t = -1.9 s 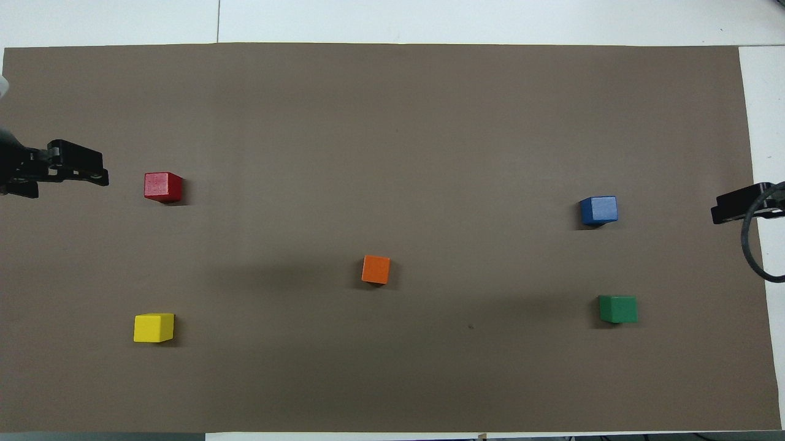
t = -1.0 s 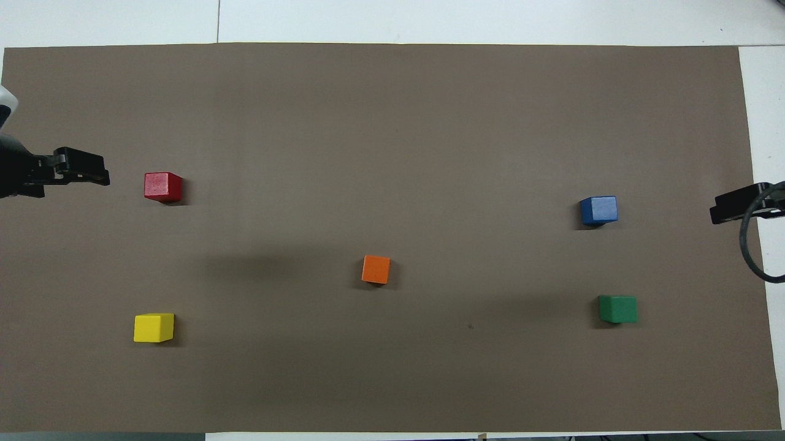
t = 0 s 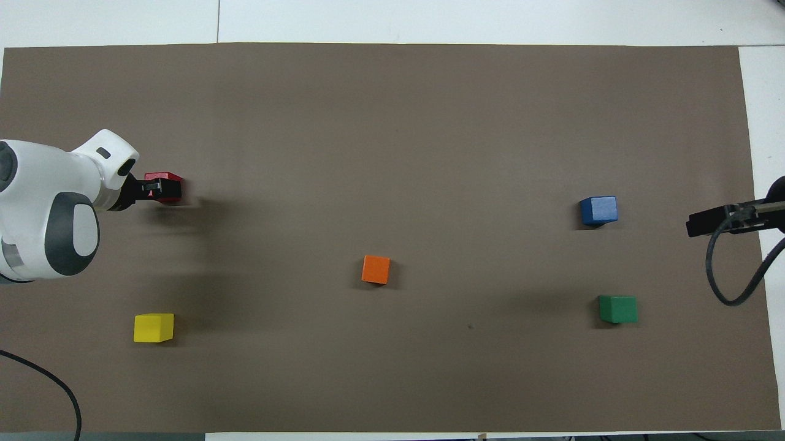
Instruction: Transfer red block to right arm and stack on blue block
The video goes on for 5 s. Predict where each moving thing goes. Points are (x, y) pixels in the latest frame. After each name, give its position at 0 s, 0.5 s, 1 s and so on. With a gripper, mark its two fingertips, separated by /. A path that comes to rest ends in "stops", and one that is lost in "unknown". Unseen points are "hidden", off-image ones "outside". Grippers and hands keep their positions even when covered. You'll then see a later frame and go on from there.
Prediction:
red block: (163, 187) (164, 187) (171, 182) (218, 183) (342, 212) (416, 241) (419, 258) (419, 266) (417, 268) stops
robot's left gripper: (175, 190)/(132, 196) (175, 184)/(143, 187) (178, 170)/(154, 178) (228, 163)/(206, 187) (354, 186)/(349, 225) (419, 225)/(424, 264) (414, 243)/(420, 280) (413, 249)/(419, 286) (412, 255)/(418, 291) stops
robot's right gripper: (760, 220)/(694, 227) (692, 244)/(652, 249) (634, 235)/(626, 243) (572, 248)/(591, 256) (517, 262)/(559, 271) (458, 283)/(503, 294) (423, 288)/(473, 294) (411, 272)/(461, 279) (393, 274)/(442, 282) (390, 278)/(423, 283) (390, 278)/(422, 282)

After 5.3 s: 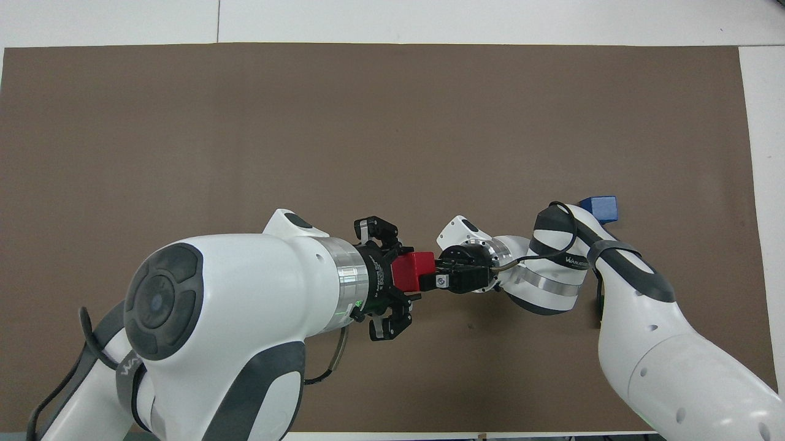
red block: (413, 272) (413, 271) (401, 249) (423, 231) (492, 234) (564, 222) (608, 207) stops
robot's left gripper: (396, 239)/(406, 293) (277, 181)/(290, 247) (149, 154)/(146, 216) (137, 150)/(103, 190) (115, 152)/(61, 171) (100, 177)/(37, 179) (104, 182)/(40, 184) (129, 177)/(69, 179) (137, 179)/(74, 179) (118, 182)/(52, 184) (119, 183)/(54, 184)
robot's right gripper: (389, 276)/(417, 280) (389, 276)/(417, 280) (376, 254)/(397, 258) (400, 237)/(408, 237) (484, 245)/(476, 247) (568, 231)/(544, 232) (617, 214)/(588, 217) (620, 208)/(592, 209) stops

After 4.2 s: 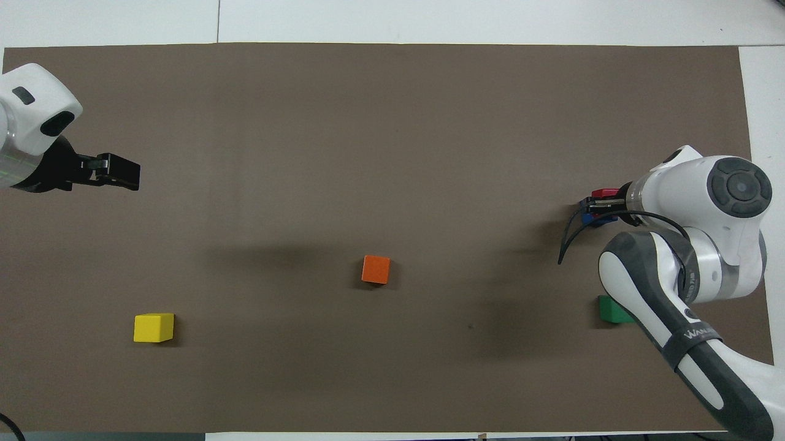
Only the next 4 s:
robot's right gripper: (619, 206)/(593, 206) (621, 206)/(595, 205) (622, 207)/(596, 206) (617, 208)/(591, 207) (627, 209)/(583, 207) (666, 179)/(614, 183) (739, 191)/(675, 200) outside/(723, 229) outside/(726, 219)

